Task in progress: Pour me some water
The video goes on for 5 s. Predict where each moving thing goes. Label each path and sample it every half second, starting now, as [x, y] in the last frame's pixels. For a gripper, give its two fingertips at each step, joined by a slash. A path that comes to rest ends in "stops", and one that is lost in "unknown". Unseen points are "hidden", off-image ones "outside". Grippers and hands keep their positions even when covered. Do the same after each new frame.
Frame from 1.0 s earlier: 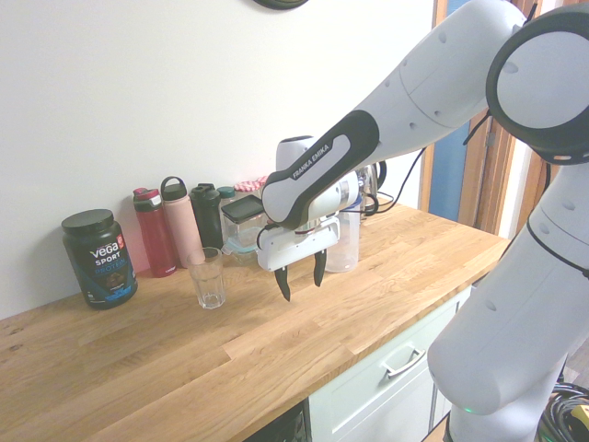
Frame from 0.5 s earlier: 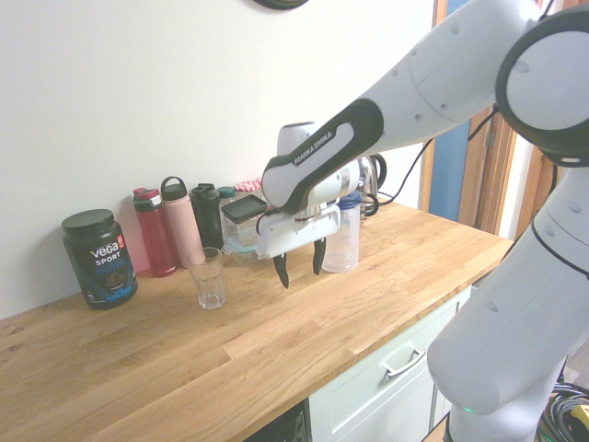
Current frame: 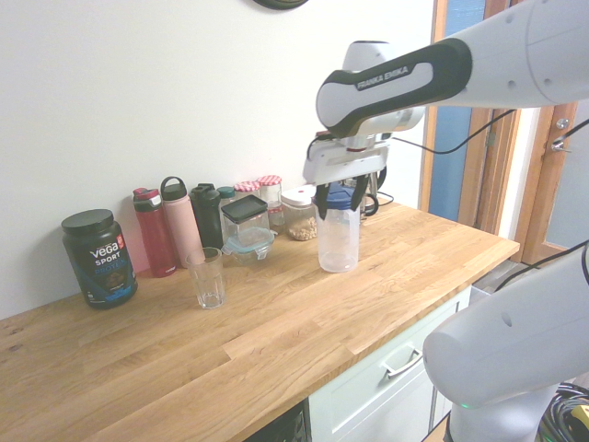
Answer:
clear plastic pitcher with blue lid: [338, 229] [338, 229] [338, 229] [338, 229] [337, 228] [334, 222] [322, 214] [290, 216] [264, 228] [254, 238] [253, 237]
white gripper with black fingers: [323, 219]/[352, 210] [335, 226]/[363, 218] [339, 229]/[365, 221] [339, 231]/[362, 223] [340, 230]/[359, 222] [343, 223]/[356, 217] [337, 213]/[345, 210] [308, 209]/[313, 206] [281, 214]/[285, 211] [265, 222]/[269, 219] [261, 221]/[266, 217]

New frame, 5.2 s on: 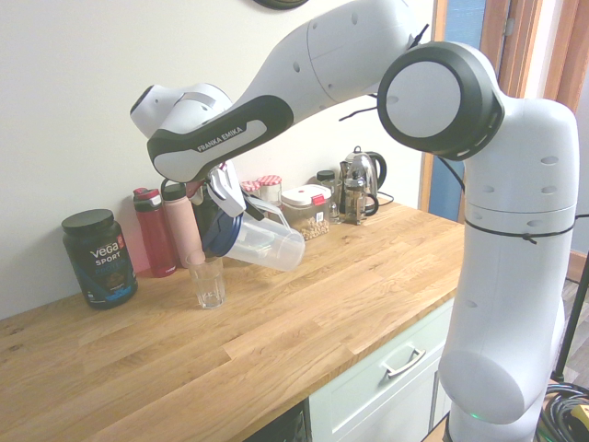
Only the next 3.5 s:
clear plastic pitcher with blue lid: [253, 237] [259, 215] [270, 184] [328, 203] [348, 200] [353, 203] [355, 216] [355, 220]
white gripper with black fingers: [260, 220]/[264, 216] [270, 198]/[275, 194] [287, 167]/[292, 162] [346, 193]/[351, 191] [359, 200]/[368, 197] [360, 207]/[372, 204] [361, 217]/[374, 213] [361, 220]/[375, 215]

